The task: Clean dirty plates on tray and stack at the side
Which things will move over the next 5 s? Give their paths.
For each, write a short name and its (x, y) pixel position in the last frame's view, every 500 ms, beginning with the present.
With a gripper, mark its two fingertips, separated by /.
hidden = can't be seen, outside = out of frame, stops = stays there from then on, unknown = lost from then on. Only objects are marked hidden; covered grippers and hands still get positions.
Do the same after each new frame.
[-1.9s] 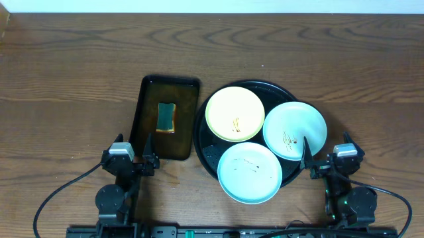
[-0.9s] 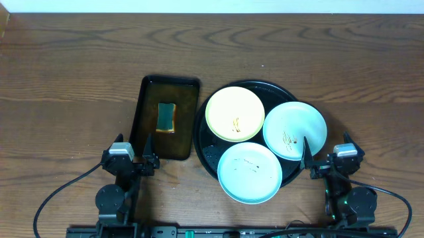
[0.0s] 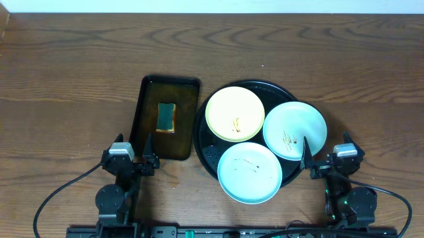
robot's left gripper: (122, 138)/(148, 136) (120, 135)/(147, 133) (111, 127)/(140, 126) (115, 124)/(142, 120) (117, 105)/(143, 99) (122, 116)/(147, 110) (124, 133)/(150, 126) (125, 144)/(152, 137) (125, 142)/(152, 136) (129, 132)/(153, 127) (133, 117)/(156, 111)
robot's right gripper: (305, 138)/(342, 133) (305, 138)/(342, 133) (305, 138)/(342, 133) (305, 138)/(342, 133) (305, 138)/(342, 133) (305, 138)/(342, 133) (305, 138)/(342, 133) (305, 138)/(342, 133) (305, 138)/(342, 133) (303, 139)/(337, 136) (304, 124)/(339, 124)

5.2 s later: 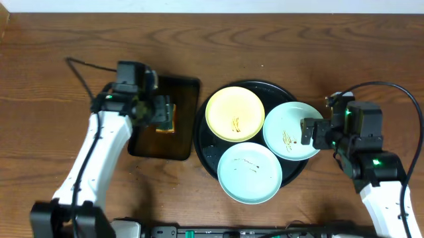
green and orange sponge: (166, 118) (166, 118) (166, 118) (165, 118) (165, 113) (165, 105) (164, 96) (172, 100) (179, 104) (218, 114) (265, 127)
pale green plate: (295, 131) (295, 131) (295, 131) (295, 131) (293, 130) (290, 128) (286, 127) stops
yellow plate: (235, 114) (235, 114) (235, 114) (235, 114) (233, 115) (230, 118) (227, 121) stops
robot's left gripper: (145, 114)/(167, 112) (152, 117)/(170, 117) (157, 120)/(167, 120) (162, 119)/(164, 119) (161, 118)/(162, 118) (160, 104)/(161, 104) (158, 99)/(159, 99) (157, 95)/(159, 95) (174, 113)/(175, 113) (222, 91)/(223, 91) (283, 123)/(284, 123)
robot's right gripper: (302, 122)/(337, 122) (302, 122)/(336, 122) (302, 122)/(336, 122) (310, 127)/(346, 129) (324, 126)/(341, 129) (314, 125)/(324, 127) (315, 127)/(315, 127) stops

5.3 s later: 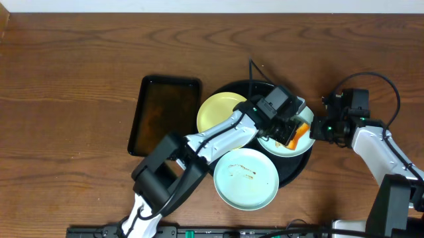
green and orange sponge: (293, 134) (278, 128) (272, 110) (203, 93) (171, 90) (168, 91) (168, 91) (168, 91) (168, 91) (173, 94) (198, 108)
pale green plate: (286, 128) (285, 127) (287, 129) (285, 128) (302, 112) (296, 108) (300, 104) (323, 100) (352, 112) (346, 117) (346, 117)
robot's left gripper: (291, 134)/(293, 134) (272, 125)/(273, 125) (265, 108)/(266, 108) (195, 91)/(196, 91) (161, 88)/(162, 88) (160, 89)/(162, 89) (160, 89)/(162, 89) (160, 89)/(162, 89) (160, 90)/(162, 90) (163, 91)/(165, 90) (191, 105)/(192, 105)
robot's right gripper: (315, 128)/(315, 128) (314, 129)/(314, 129) (312, 129)/(318, 130) (313, 129)/(313, 129) (331, 113)/(331, 113) (333, 102)/(333, 102) (320, 98)/(320, 98) (357, 101)/(357, 101) (386, 124)/(386, 124) (332, 103)/(346, 108) (259, 119)/(270, 118)

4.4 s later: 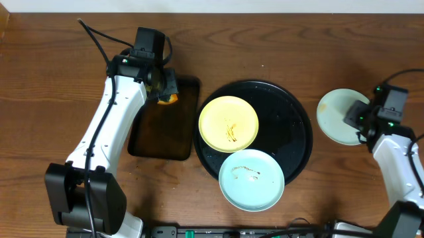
green and orange sponge: (168, 91) (193, 105) (219, 119) (239, 128) (244, 127) (231, 121) (221, 110) (187, 97) (163, 90) stops
yellow plate: (229, 124) (229, 124) (231, 124) (236, 123) (237, 124) (236, 123) (237, 123) (254, 113) (261, 106) (256, 102) (288, 96)
robot's left gripper: (161, 90)/(163, 90) (184, 99)/(186, 99) (220, 118)/(221, 118) (238, 125)/(240, 125) (244, 128)/(245, 128) (237, 127)/(238, 128) (216, 110)/(217, 111) (172, 93)/(173, 93) (155, 91)/(156, 91) stops
robot's right gripper: (350, 109)/(363, 115) (265, 114)/(278, 113) (259, 124)/(264, 124) (265, 122)/(265, 122) (265, 122)/(265, 122) (265, 122)/(265, 122) (265, 120)/(265, 120) (283, 97)/(283, 97) (279, 87)/(279, 87) (273, 86)/(273, 86) (318, 79)/(318, 79)

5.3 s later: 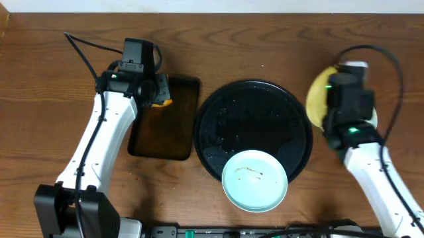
green and orange sponge: (162, 91) (162, 93) (165, 98) (174, 102) (179, 104) (205, 109) (249, 123) (265, 135) (248, 129) (217, 114) (183, 106)
yellow plate: (327, 98) (345, 113) stops
light blue plate: (254, 181) (254, 181) (254, 181) (254, 181) (253, 166) (251, 141) (251, 138) stops
robot's left gripper: (155, 93)/(156, 93) (155, 94)/(156, 93) (159, 100)/(160, 100) (169, 105)/(170, 105) (170, 106)/(171, 106) (200, 106)/(201, 106) (252, 126)/(253, 126) (265, 140)/(266, 140) (236, 123)/(237, 123) (222, 111)/(223, 111) (170, 100)/(172, 100)
robot's right gripper: (362, 91)/(362, 91) (376, 111)/(382, 114) (300, 127)/(314, 130) (275, 172)/(287, 173) (281, 169)/(281, 169) (281, 137)/(281, 137) (280, 137)/(280, 137) (280, 137)/(280, 137) (279, 137)/(279, 137) (281, 131)/(281, 131) (280, 135)/(280, 135)

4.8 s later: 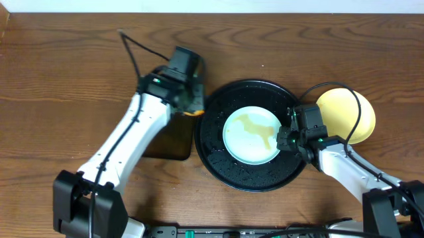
green and orange sponge: (193, 102) (167, 112) (171, 118) (171, 120) (176, 122) (174, 120) stops
light blue plate: (252, 135) (250, 135) (266, 120) (274, 117) (276, 109) (275, 101) (276, 94) (311, 95) (345, 107) (345, 115) (345, 115)
robot's left gripper: (188, 101)/(189, 101) (161, 110)/(163, 110) (170, 119)/(171, 119) (170, 121)/(171, 121) (172, 123)/(173, 123) (162, 118)/(172, 117) (156, 110)/(173, 110) (154, 108)/(172, 107) (139, 106)/(160, 104) (135, 114)/(161, 111) (124, 124)/(152, 119)
robot's right gripper: (281, 136)/(284, 136) (278, 133)/(278, 133) (296, 117)/(296, 117) (304, 111)/(304, 111) (302, 95)/(302, 95) (298, 88)/(298, 88) (300, 80)/(300, 80) (340, 87)/(340, 87) (386, 114)/(387, 114) (334, 107)/(365, 118) (306, 126)/(338, 128)

